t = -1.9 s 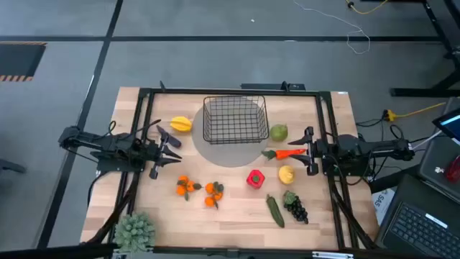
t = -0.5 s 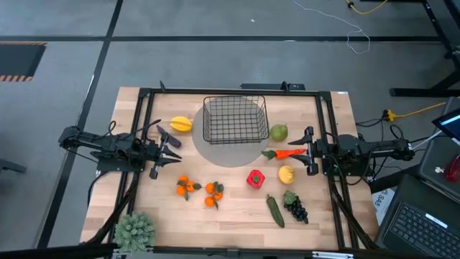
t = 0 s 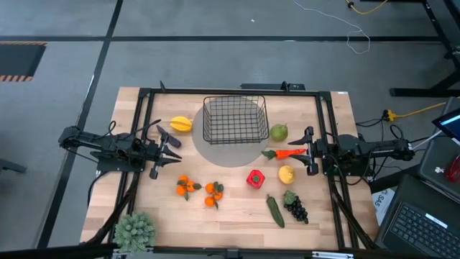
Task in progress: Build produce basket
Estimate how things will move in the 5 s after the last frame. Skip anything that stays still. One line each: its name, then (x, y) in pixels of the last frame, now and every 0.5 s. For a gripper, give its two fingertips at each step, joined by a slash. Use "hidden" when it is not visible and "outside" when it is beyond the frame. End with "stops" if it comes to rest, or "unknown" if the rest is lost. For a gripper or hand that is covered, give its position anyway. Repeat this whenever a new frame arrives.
robot's left gripper: (181, 159)/(181, 161) (182, 159)/(181, 161) (171, 149)/(170, 151) (171, 136)/(171, 138) (161, 133)/(161, 135) (168, 135)/(168, 137) (186, 138)/(186, 140) (213, 143)/(213, 146) (224, 119)/(224, 121) (204, 131)/(204, 133) (177, 124)/(178, 125)

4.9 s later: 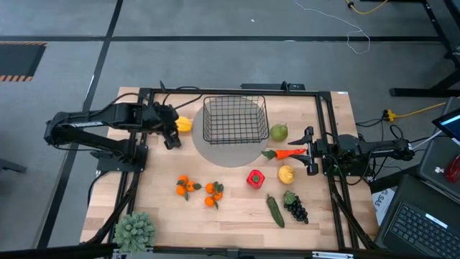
yellow starfruit: (181, 124) (181, 124) (181, 124) (181, 124) (181, 124) (181, 124) (181, 124) (180, 123) (176, 119) (172, 116) (179, 105)
robot's left gripper: (178, 125)/(179, 127) (177, 119)/(179, 123) (175, 113)/(179, 119) (181, 118)/(183, 124) (181, 121)/(183, 127) (181, 119)/(182, 125) (180, 119)/(181, 125) (182, 121)/(183, 127) (181, 123)/(182, 126) (174, 121)/(174, 121) (176, 101)/(176, 101)

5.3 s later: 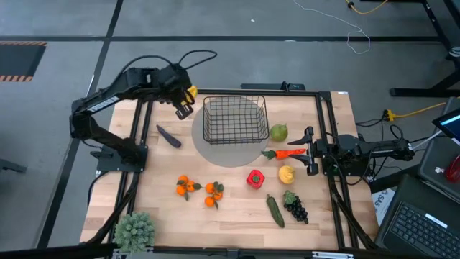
yellow starfruit: (187, 95) (216, 101) (224, 111) (233, 121) (239, 124) (238, 119) (237, 119) (237, 116) (238, 113) (235, 116) (234, 119)
robot's left gripper: (185, 95)/(185, 95) (213, 100)/(213, 100) (223, 113)/(223, 113) (230, 127)/(230, 127) (236, 120)/(236, 121) (236, 119)/(236, 119) (234, 118)/(234, 119) (232, 117)/(232, 120) (208, 109)/(210, 114) (181, 113)/(182, 118) (163, 114)/(166, 119)
robot's right gripper: (289, 155)/(288, 144) (289, 155)/(288, 144) (289, 155)/(288, 144) (294, 150)/(292, 139) (311, 133)/(308, 122) (256, 130)/(260, 120) (241, 128)/(245, 119) (245, 121)/(245, 121) (247, 118)/(250, 115) (248, 121)/(251, 115) (256, 132)/(258, 126)

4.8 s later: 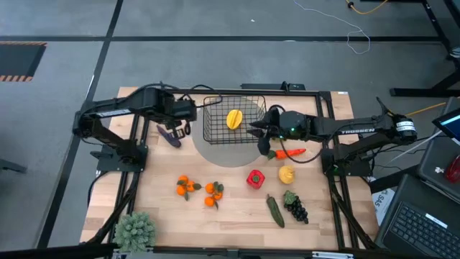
purple eggplant: (169, 137) (169, 137) (169, 137) (169, 137) (169, 137) (169, 137) (175, 135) (181, 133) (186, 139) (189, 158) (193, 177)
robot's left gripper: (174, 113)/(176, 118) (153, 121)/(156, 124) (161, 131)/(165, 134) (181, 138)/(183, 142) (174, 134)/(177, 137) (166, 135)/(169, 136) (179, 153)/(181, 154) (186, 126)/(188, 129) (178, 128)/(180, 129) (200, 167)/(200, 169) (165, 177)/(165, 178)
robot's right gripper: (247, 131)/(250, 125) (278, 138)/(280, 133) (288, 142)/(292, 138) (285, 145)/(289, 141) stops

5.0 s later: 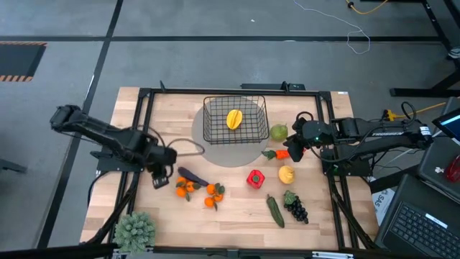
purple eggplant: (193, 177) (208, 171) (211, 169) (214, 168) (218, 170) (224, 175) stops
cluster of oranges: (185, 188) (218, 183) (228, 182) (238, 180) (241, 180) stops
cluster of oranges: (214, 196) (224, 199) (237, 202) (250, 206) (255, 208) stops
robot's left gripper: (165, 177)/(165, 178) (208, 191)/(208, 191) (210, 177)/(210, 177) (187, 149)/(187, 149) (225, 175)/(225, 175) (194, 169)/(194, 169) (189, 166)/(189, 166) (186, 149)/(186, 149) stops
robot's right gripper: (283, 144)/(286, 140) (283, 144)/(286, 140) (283, 144)/(286, 140) (283, 146)/(287, 142) (283, 146)/(286, 142) (283, 146)/(286, 142) (281, 146)/(284, 141) (280, 145)/(283, 141) (280, 143)/(283, 139) (282, 135)/(287, 131) (284, 128)/(290, 125)

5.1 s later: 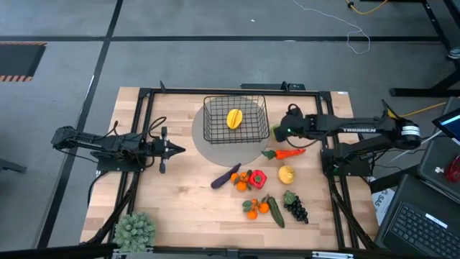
green pear: (279, 132) (279, 132) (279, 132) (279, 132) hidden hidden hidden (262, 101) (263, 104) (257, 110) (252, 121)
robot's right gripper: (284, 126)/(290, 124) (280, 127)/(286, 125) (281, 126)/(286, 124) (281, 127)/(287, 125) (283, 127)/(286, 126) (284, 126)/(284, 126) (291, 102)/(291, 102) (274, 92)/(274, 92) (270, 92)/(270, 91) (256, 94)/(257, 93) (254, 97)/(257, 92)

